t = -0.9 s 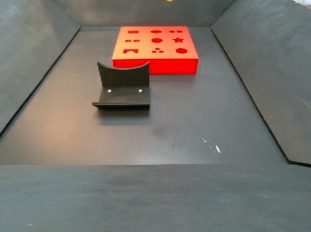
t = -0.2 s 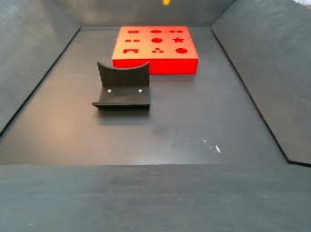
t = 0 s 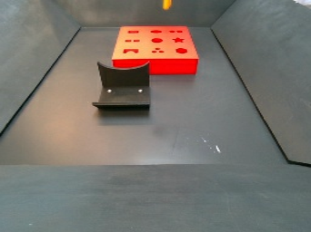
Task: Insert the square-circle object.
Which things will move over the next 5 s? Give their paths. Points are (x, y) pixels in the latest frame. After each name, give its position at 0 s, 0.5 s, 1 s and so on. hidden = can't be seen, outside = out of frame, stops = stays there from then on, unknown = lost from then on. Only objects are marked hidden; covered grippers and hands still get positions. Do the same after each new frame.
yellow two-pronged peg: (167, 3) (168, 9) (171, 11) (173, 10) (174, 10) (175, 11) (176, 12) (177, 13) (177, 14) stops

